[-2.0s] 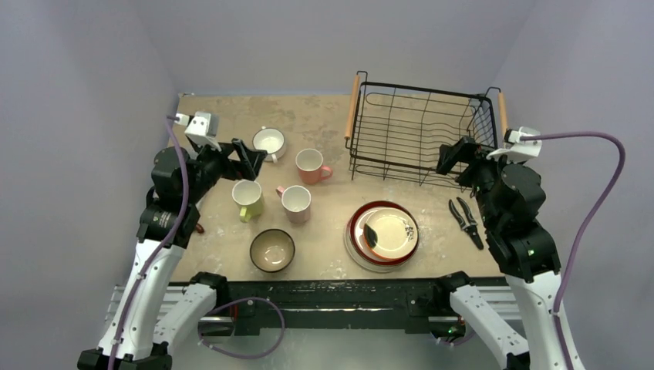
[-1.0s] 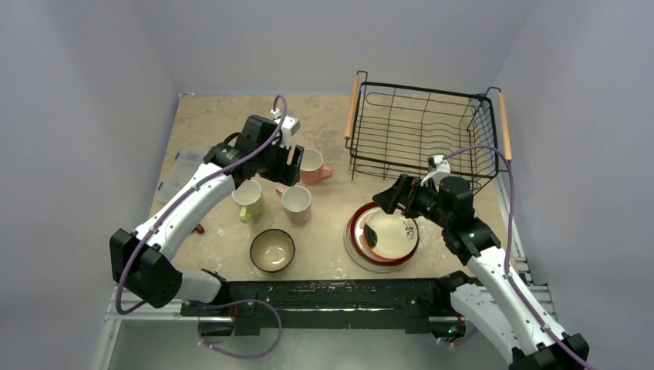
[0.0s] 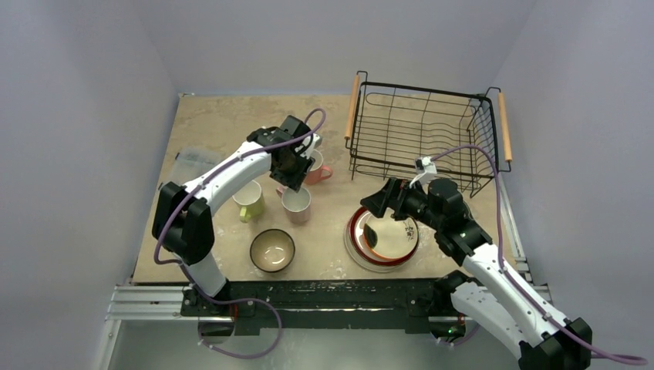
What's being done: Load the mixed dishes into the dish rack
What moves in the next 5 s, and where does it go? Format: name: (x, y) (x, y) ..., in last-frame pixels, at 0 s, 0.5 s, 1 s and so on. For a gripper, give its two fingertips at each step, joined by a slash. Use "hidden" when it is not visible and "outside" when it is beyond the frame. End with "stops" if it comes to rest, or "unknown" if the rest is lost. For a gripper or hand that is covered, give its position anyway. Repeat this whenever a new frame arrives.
pale pink faceted mug: (295, 203) (295, 203) (304, 200) (314, 178) (335, 166) (343, 174) (346, 182) (347, 179) (369, 166) (396, 156) (390, 135)
left gripper: (293, 191)/(306, 173) (296, 196)/(305, 184) (296, 192)/(301, 187) (296, 176)/(299, 170) (314, 174)/(315, 168) (318, 183)/(319, 178) (320, 190)/(321, 184) (322, 195)/(324, 184) (302, 195)/(308, 188) (257, 184)/(270, 152) (270, 163)/(276, 129)
right gripper: (378, 218)/(361, 201) (377, 219)/(360, 202) (376, 220)/(359, 203) (365, 227)/(352, 211) (340, 224)/(346, 205) (333, 218)/(349, 200) (328, 211)/(344, 200) (327, 204)/(338, 199) (350, 189)/(356, 185) (383, 179)/(389, 174) (383, 155)/(389, 151)

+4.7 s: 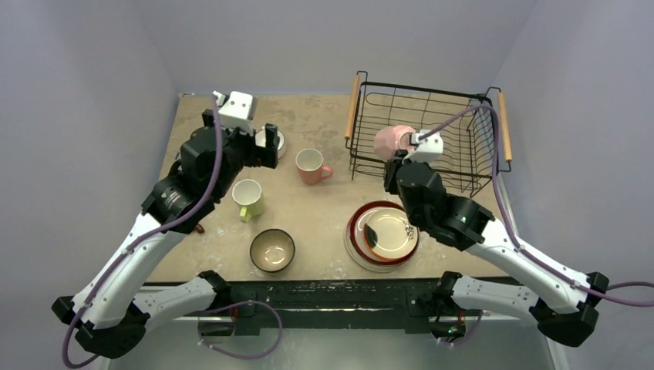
pale pink faceted mug: (394, 144) (386, 128) (378, 111) (374, 109) stops
left gripper: (273, 168)/(277, 130) (267, 160)/(275, 128) (261, 152)/(272, 127) (262, 150)/(275, 126) (264, 149)/(277, 126) (264, 149)/(277, 126) (264, 147)/(277, 125) (269, 144)/(282, 125) (281, 145)/(293, 126) (295, 156)/(302, 128) (300, 165)/(305, 147)
right gripper: (386, 167)/(392, 160) (380, 145)/(386, 142) (374, 124)/(380, 124) (371, 122)/(378, 122) (369, 124)/(377, 124) (365, 124)/(379, 124) (367, 125)/(379, 113) (383, 145)/(384, 119) (399, 179)/(394, 163) (403, 193)/(394, 178) (401, 201)/(390, 186)

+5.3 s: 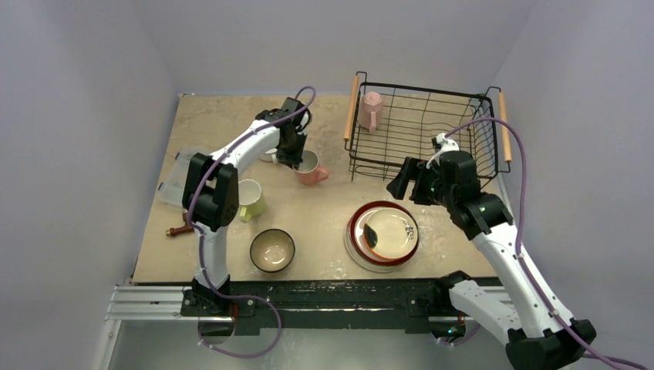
coral pink round mug: (309, 168) (299, 165) (282, 149) (308, 156) (321, 157) (325, 158) (326, 158) (326, 159) (345, 182) (378, 170) (394, 142)
left gripper: (296, 169)/(298, 164) (286, 165)/(288, 159) (268, 156)/(269, 148) (295, 156)/(297, 150) (307, 154)/(309, 148) (309, 155)/(311, 149) (309, 155)/(311, 149) (310, 161)/(312, 139) (310, 152)/(298, 138) (273, 158)/(283, 126) (265, 144)/(271, 113)
right gripper: (399, 199)/(387, 187) (396, 201)/(384, 188) (389, 201)/(374, 190) (363, 206)/(349, 198) (341, 193)/(336, 183) (316, 189)/(323, 178) (319, 182)/(323, 176) (317, 181)/(321, 176) (335, 202)/(340, 197) (367, 192)/(372, 187) (384, 165)/(389, 161)

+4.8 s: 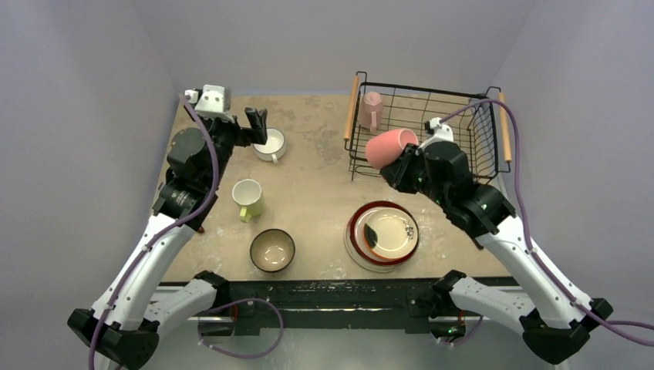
coral pink round mug: (391, 149) (398, 131) (400, 118) (396, 114) stops
left gripper: (264, 144)/(267, 110) (267, 143)/(278, 117) (270, 140)/(286, 120) (270, 135)/(286, 118) (266, 130)/(281, 115) (260, 125)/(275, 110) (259, 124)/(272, 110) (263, 135)/(274, 115) (268, 158)/(274, 131) (267, 182)/(267, 148) (266, 191)/(273, 170)
right gripper: (381, 174)/(386, 169) (389, 152)/(394, 150) (391, 135)/(398, 136) (389, 131)/(395, 132) (388, 130)/(397, 132) (385, 129)/(399, 126) (392, 138)/(395, 110) (393, 176)/(383, 162) (378, 207)/(362, 192) (367, 220)/(349, 205) (362, 229)/(344, 214)

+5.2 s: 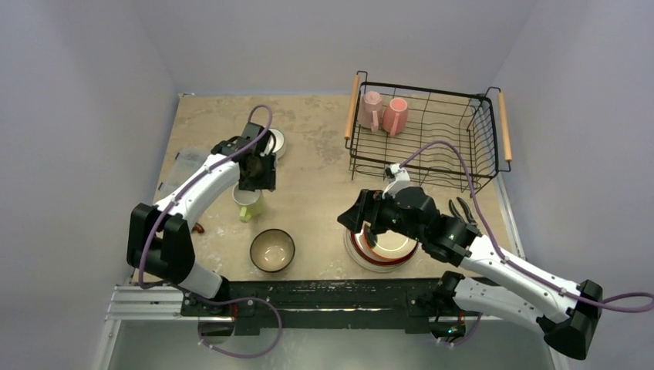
light green mug: (248, 199) (247, 197) (279, 161) (332, 144) (341, 147) (343, 151) (347, 153) (356, 156) (372, 159) (398, 170) (410, 165)
left gripper: (262, 194)/(273, 183) (260, 195)/(266, 190) (284, 165)/(288, 160) (326, 146)/(327, 142) (330, 146)/(331, 142) (331, 150)/(332, 146) (334, 153)/(335, 149) (336, 155)/(338, 150) (337, 158)/(340, 152) (325, 162)/(331, 154) (286, 165)/(299, 144)
right gripper: (356, 233)/(337, 219) (358, 236)/(340, 220) (364, 236)/(348, 220) (358, 231)/(342, 215) (346, 222)/(330, 202) (339, 201)/(326, 183) (332, 183)/(330, 174) (337, 178)/(342, 174) (354, 182)/(359, 177) (381, 192)/(387, 188) (396, 188)/(403, 184)

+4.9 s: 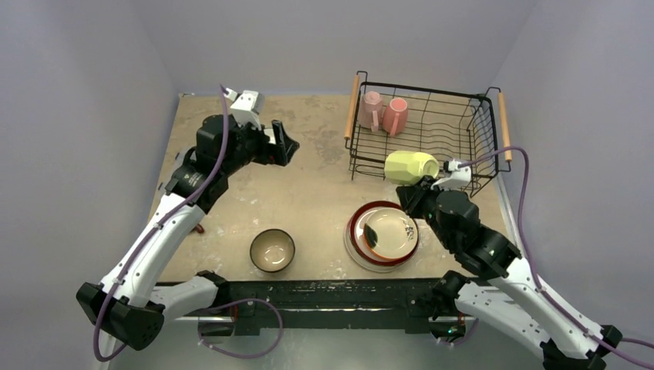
light green mug: (411, 169) (404, 143) (396, 123) (382, 125) (375, 131) (372, 137) stops
left gripper: (286, 166)/(299, 144) (284, 163)/(298, 142) (279, 158)/(295, 138) (273, 147)/(289, 131) (277, 146)/(293, 133) (276, 145)/(294, 132) (276, 144)/(292, 132) (276, 144)/(292, 131) (276, 144)/(293, 132) (278, 144)/(294, 134) (301, 172)/(316, 162)
right gripper: (396, 191)/(403, 187) (396, 166)/(402, 164) (392, 145)/(398, 144) (381, 141)/(387, 141) (375, 146)/(381, 146) (372, 151)/(379, 151) (369, 153)/(376, 153) (363, 152)/(378, 150) (366, 149)/(367, 118) (356, 191)/(351, 174) (338, 261)/(327, 246)

